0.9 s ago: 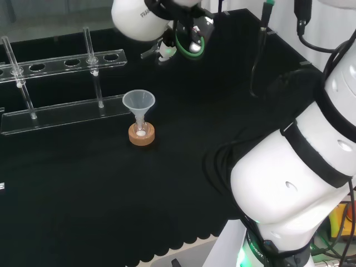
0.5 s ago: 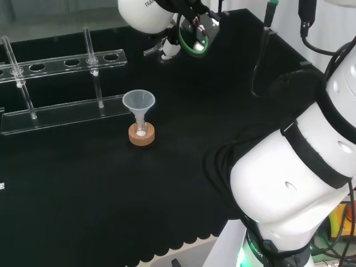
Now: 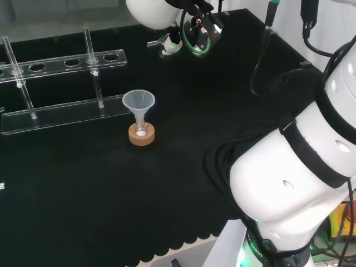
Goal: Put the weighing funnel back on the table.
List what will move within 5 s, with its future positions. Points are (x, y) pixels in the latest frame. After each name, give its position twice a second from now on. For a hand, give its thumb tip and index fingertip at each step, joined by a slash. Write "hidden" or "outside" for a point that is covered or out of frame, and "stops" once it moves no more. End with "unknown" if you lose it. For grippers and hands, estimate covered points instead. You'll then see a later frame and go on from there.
clear glass weighing funnel: (167, 43) (171, 43) (201, 34) (232, 26) (263, 28) (212, 48) (209, 45) (205, 46) (200, 55) (198, 68) (196, 79)
five-fingered robot hand: (175, 41)/(163, 56) (177, 45)/(165, 57) (208, 34)/(193, 47) (238, 23)/(222, 36) (269, 23)/(253, 37) (211, 40)/(207, 57) (207, 38)/(204, 53) (202, 39)/(201, 55) (199, 48)/(197, 63) (196, 61)/(195, 75) (195, 72)/(193, 86)

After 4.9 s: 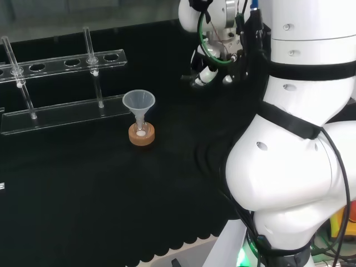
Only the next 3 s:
clear glass weighing funnel: (196, 78) (194, 83) (193, 89) (191, 96) (191, 97) stops
five-fingered robot hand: (195, 71)/(194, 85) (193, 77)/(191, 90) (192, 83)/(189, 97) (190, 89)/(187, 103) (188, 90)/(184, 104) (186, 90)/(181, 104) (185, 90)/(179, 103)

